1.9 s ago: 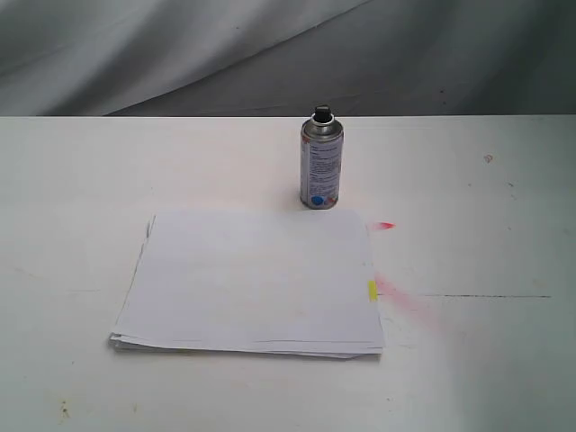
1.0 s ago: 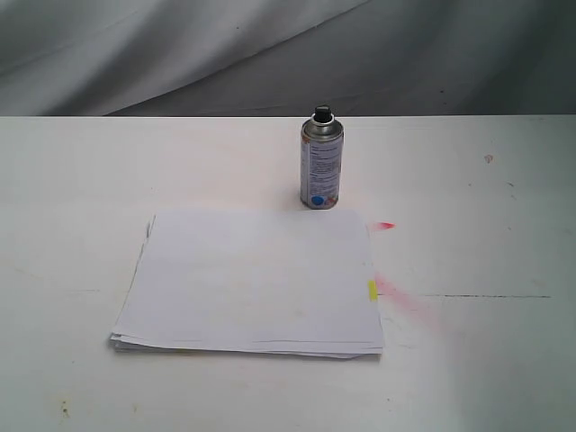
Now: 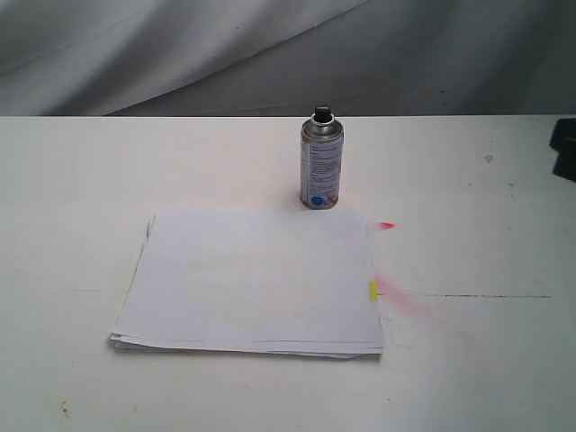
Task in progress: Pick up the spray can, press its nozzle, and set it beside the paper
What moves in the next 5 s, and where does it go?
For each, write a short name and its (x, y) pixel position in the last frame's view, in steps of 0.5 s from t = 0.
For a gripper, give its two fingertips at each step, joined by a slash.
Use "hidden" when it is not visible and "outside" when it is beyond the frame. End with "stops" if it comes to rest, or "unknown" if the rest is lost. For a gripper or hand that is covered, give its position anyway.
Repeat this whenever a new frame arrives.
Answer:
spray can with black nozzle: (321, 160) (321, 160) (321, 160) (321, 160) (321, 160) (321, 160) (321, 160) (321, 160) (323, 159) (323, 147) (372, 134)
robot's right gripper: (561, 139)/(561, 139) (425, 156)/(425, 156) (350, 193)/(350, 193) (332, 179)/(332, 179) (306, 196)/(370, 177) (297, 201)/(359, 181) (280, 168)/(339, 151) (279, 171)/(338, 154) (299, 166)/(336, 157) (302, 154)/(340, 142) (353, 157)/(391, 127)

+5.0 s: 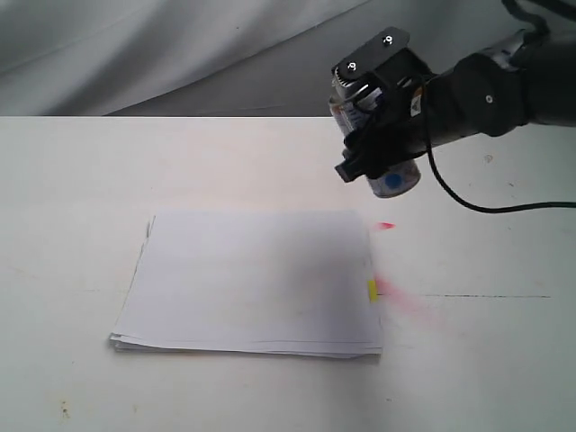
spray can with black nozzle: (372, 134) (347, 144) hidden (298, 184) (301, 206) stops
robot's left gripper: outside outside outside outside outside outside outside outside outside (140, 144)/(140, 144) (176, 187)/(176, 187)
robot's right gripper: (353, 157)/(391, 127) (337, 169)/(359, 120) (298, 195)/(313, 146) (284, 209)/(294, 160) (298, 238)/(306, 188) (300, 235)/(307, 184) (303, 232)/(309, 181) stops

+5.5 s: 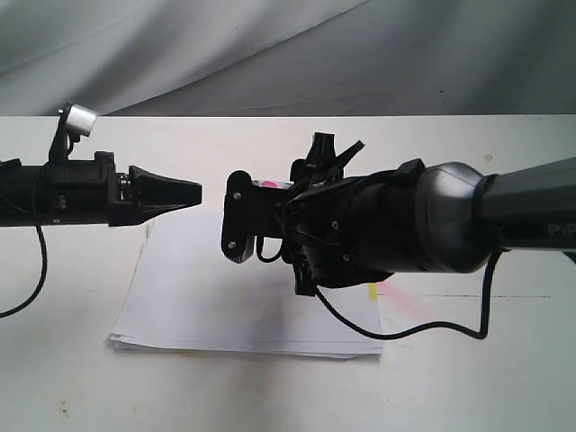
spray can with black nozzle: (305, 207) (305, 207) (305, 207) (305, 207) (315, 208) (319, 209) (319, 209) (315, 209) (306, 211) stops
robot's left gripper: (202, 192)/(202, 192) (223, 196)/(223, 196) (222, 188)/(222, 188) (222, 187)/(222, 187) (243, 207)/(243, 207) (247, 207)/(247, 207) (247, 207)/(247, 207) (247, 207)/(247, 207) (244, 206)/(244, 206) (207, 193)/(207, 193) (206, 193)/(206, 193)
robot's right gripper: (303, 231)/(309, 180) (303, 231)/(309, 180) (303, 231)/(309, 180) (303, 231)/(309, 180) (314, 232)/(320, 181) (318, 232)/(324, 181) (318, 232)/(324, 181) (318, 231)/(324, 181) (316, 232)/(322, 182) (301, 235)/(307, 184) (302, 235)/(307, 184)

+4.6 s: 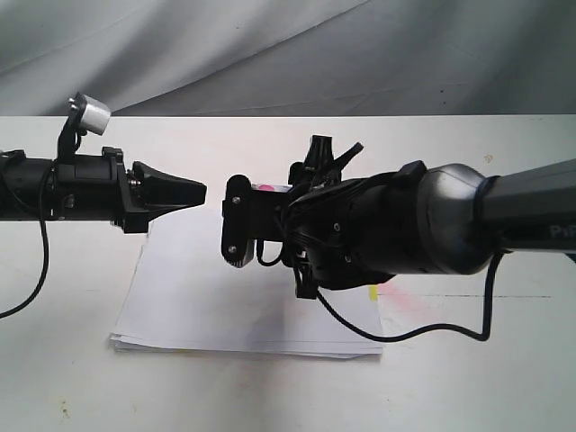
spray can with black nozzle: (303, 210) (304, 202) (319, 160) (374, 105) (406, 92) (403, 143) (403, 178) (403, 190) (405, 194) stops
robot's left gripper: (206, 193)/(206, 193) (206, 193)/(206, 193) (206, 190)/(206, 190) (206, 190)/(206, 190) (206, 190)/(206, 190) (206, 190)/(206, 190) (205, 190)/(205, 190) (205, 189)/(205, 189) (205, 189)/(205, 189) (203, 185)/(203, 185) (96, 53)/(96, 53)
robot's right gripper: (302, 235)/(307, 184) (302, 234)/(307, 183) (295, 186)/(326, 140) (356, 100)/(408, 73) (367, 143)/(419, 128) (376, 152)/(419, 140) (374, 185)/(414, 172) (375, 197)/(415, 185) (375, 198)/(415, 185) (369, 182)/(424, 165) (427, 62)/(505, 39)

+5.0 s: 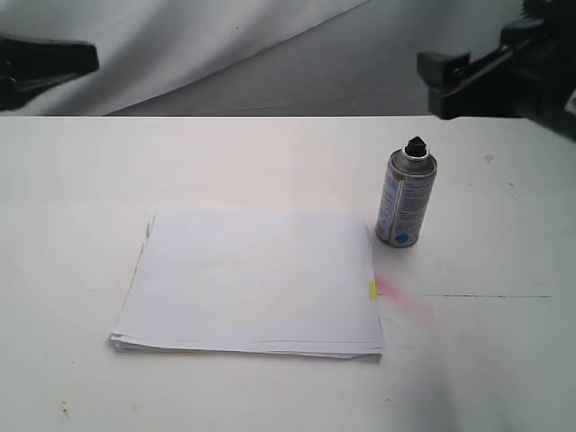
robot's left gripper: (96, 53)/(96, 53) outside outside outside outside outside outside outside outside outside outside
robot's right gripper: (427, 62)/(505, 39) outside outside outside outside outside stops

